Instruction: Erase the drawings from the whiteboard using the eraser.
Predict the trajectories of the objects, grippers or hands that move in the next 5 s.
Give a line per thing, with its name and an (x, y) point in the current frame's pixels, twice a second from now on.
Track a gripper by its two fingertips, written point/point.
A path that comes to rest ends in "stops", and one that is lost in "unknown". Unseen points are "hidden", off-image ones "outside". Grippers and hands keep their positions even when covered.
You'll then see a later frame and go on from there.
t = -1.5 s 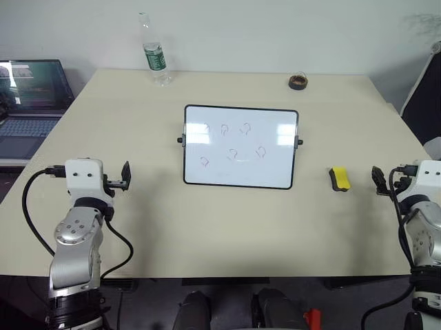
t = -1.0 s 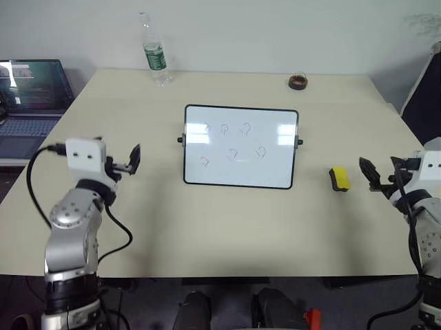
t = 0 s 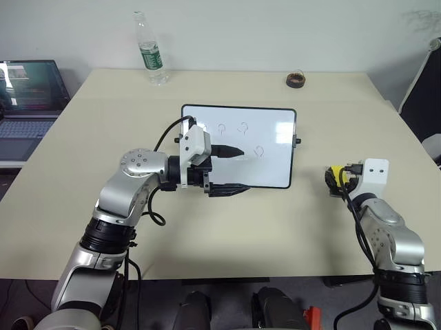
yellow and black eraser: (338, 178) (328, 177) (318, 177) (293, 166) (267, 148) (254, 123) (251, 124) (248, 124) (244, 126) (238, 148) (235, 158)
left gripper: (245, 153)/(251, 188) (224, 153)/(235, 182) (203, 153)/(219, 176) (195, 151)/(214, 174) (199, 150)/(218, 174) (203, 149)/(220, 175) (199, 144)/(217, 169) (195, 140)/(214, 164) (193, 137)/(213, 161) (192, 142)/(211, 166) (187, 156)/(205, 180)
right gripper: (327, 171)/(347, 168) (315, 170)/(335, 169) (304, 170)/(322, 170) (279, 160)/(297, 160) (256, 146)/(271, 142) (245, 123)/(259, 116) (242, 124)/(256, 117) (239, 124)/(253, 117) (234, 126)/(249, 119) (228, 149)/(241, 141) (227, 160)/(238, 150)

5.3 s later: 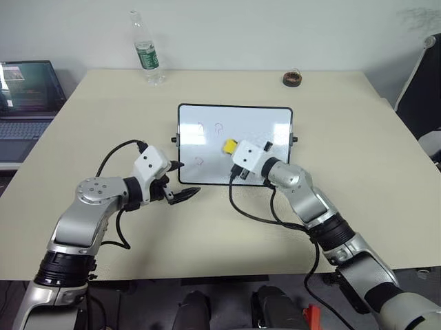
yellow and black eraser: (236, 151) (236, 161) (240, 163) (253, 159) (281, 167) (295, 173) (293, 184) (286, 177) (269, 164) (260, 156) (268, 146)
left gripper: (185, 164)/(201, 188) (186, 165)/(202, 189) (186, 167)/(202, 190) (175, 168)/(193, 189) (164, 159)/(186, 178) (164, 152)/(187, 170) (167, 156)/(190, 175) (181, 163)/(201, 183) (190, 167)/(207, 190) stops
right gripper: (227, 153)/(239, 143) (228, 164)/(238, 153) (232, 166)/(243, 155) (241, 159)/(255, 150) (265, 164)/(284, 159) (279, 169)/(299, 165) (276, 181)/(296, 177) (270, 174)/(288, 169) (256, 162)/(272, 156) (249, 155)/(263, 148) (258, 145)/(272, 139)

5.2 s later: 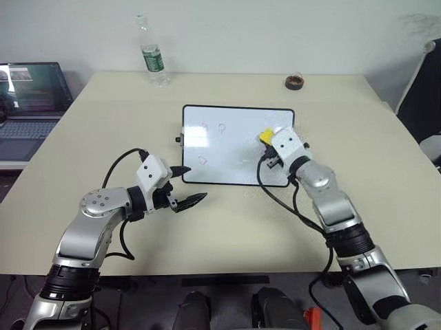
yellow and black eraser: (271, 142) (263, 168) (256, 166) (253, 153) (264, 159) (275, 167) (275, 174) (258, 157) (224, 122) (216, 138) (222, 133)
left gripper: (192, 168)/(208, 193) (189, 167)/(206, 190) (162, 146)/(186, 165) (150, 145)/(176, 162) (133, 141)/(163, 156) (134, 153)/(164, 167) (145, 158)/(173, 173) (151, 154)/(177, 171) (160, 147)/(184, 166) (162, 148)/(185, 168) (161, 151)/(185, 171)
right gripper: (261, 141)/(276, 135) (253, 169)/(267, 162) (246, 167)/(260, 159) (241, 153)/(256, 145) (248, 158)/(266, 152) (257, 165)/(277, 160) (258, 172)/(277, 167) (242, 156)/(260, 149) (210, 122)/(227, 114) (206, 140)/(218, 131) (213, 135)/(225, 126)

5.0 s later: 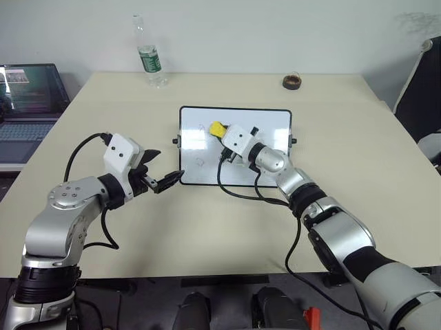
yellow and black eraser: (222, 133) (223, 127) (206, 136) (193, 141) (200, 125) (203, 133) (198, 164) (202, 173) (213, 149) (227, 173) (302, 173)
left gripper: (161, 151)/(185, 171) (161, 153)/(184, 172) (161, 155)/(184, 173) (161, 156)/(184, 175) (160, 160)/(183, 178) (158, 171)/(180, 189) (160, 173)/(181, 193) (161, 175)/(182, 193) (161, 175)/(183, 194) (174, 168)/(193, 189) (224, 153)/(238, 180)
right gripper: (213, 135)/(225, 126) (214, 128)/(227, 120) (197, 138)/(209, 128) (185, 144)/(194, 133) (192, 127)/(201, 116) (194, 136)/(197, 122) (189, 170)/(188, 155) (193, 180)/(190, 166) (203, 155)/(202, 141) (217, 177)/(220, 166) (289, 169)/(307, 165)

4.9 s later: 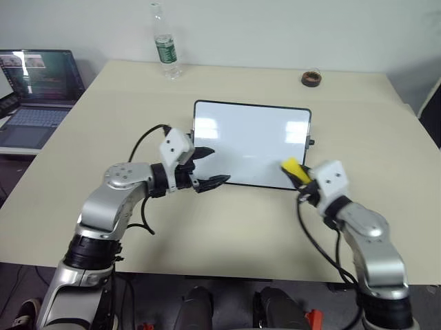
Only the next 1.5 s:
yellow and black eraser: (296, 172) (330, 175) (337, 178) (333, 178)
left gripper: (215, 151)/(231, 176) (262, 164)/(265, 197) (285, 165)/(287, 199) (237, 160)/(252, 186)
right gripper: (282, 168)/(300, 165) (319, 170)/(337, 167) (326, 171)/(346, 169) (315, 176)/(343, 171)

